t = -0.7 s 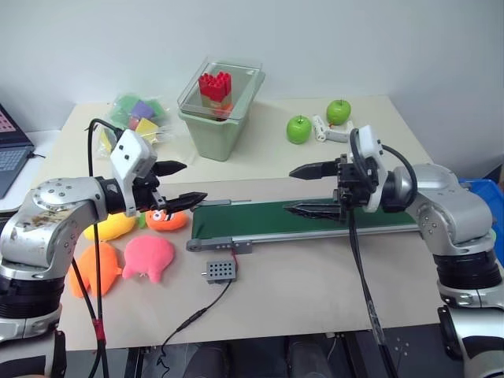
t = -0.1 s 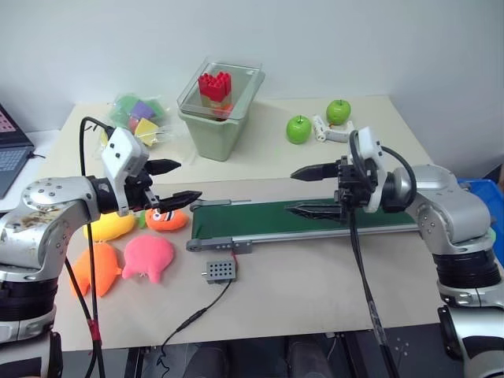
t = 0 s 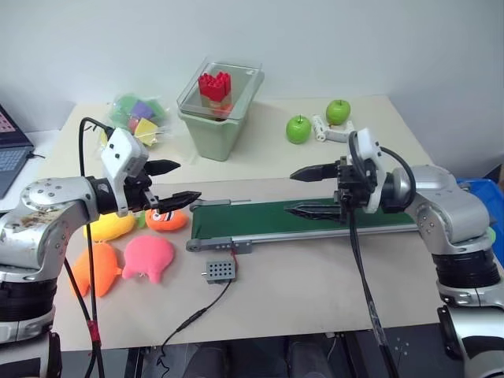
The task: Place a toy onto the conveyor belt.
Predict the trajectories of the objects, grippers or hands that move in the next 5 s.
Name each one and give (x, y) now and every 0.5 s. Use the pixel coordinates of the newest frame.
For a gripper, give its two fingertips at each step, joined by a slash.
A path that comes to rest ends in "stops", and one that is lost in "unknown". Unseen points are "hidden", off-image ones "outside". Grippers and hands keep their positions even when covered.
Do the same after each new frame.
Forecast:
orange fish plush toy: (95, 269) (94, 270) (93, 270) (92, 271) (97, 266) (102, 261) (115, 248) (152, 211) (189, 175) (206, 172) (213, 196)
left gripper: (180, 165)/(202, 193) (133, 211)/(151, 237) (86, 257)/(100, 281) (55, 293)/(65, 316) (71, 285)/(77, 303) (87, 278)/(88, 290) (105, 259)/(104, 267) (139, 216)/(139, 224) (174, 172)/(174, 181) (191, 170)/(189, 179) (197, 196)/(194, 205)
right gripper: (289, 177)/(283, 209) (288, 177)/(283, 209) (286, 177)/(282, 209) (286, 177)/(283, 209) (289, 176)/(285, 209) (293, 175)/(288, 208) (295, 175)/(290, 207) (296, 174)/(291, 206) (297, 173)/(291, 205) stops

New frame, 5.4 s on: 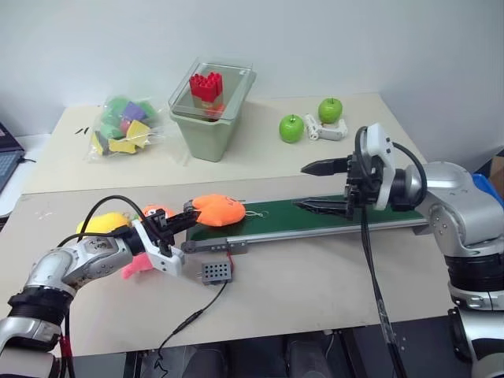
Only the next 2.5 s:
orange fish plush toy: (217, 210) (248, 213) (291, 208) (334, 204) (378, 201) (421, 198)
left gripper: (200, 212)/(198, 220) (189, 193)/(191, 225) (180, 173)/(194, 203) (191, 172)/(208, 199) (197, 169)/(214, 196) (199, 161)/(217, 187)
right gripper: (301, 170)/(294, 203) (301, 170)/(294, 203) (306, 170)/(297, 202) (312, 170)/(302, 201) stops

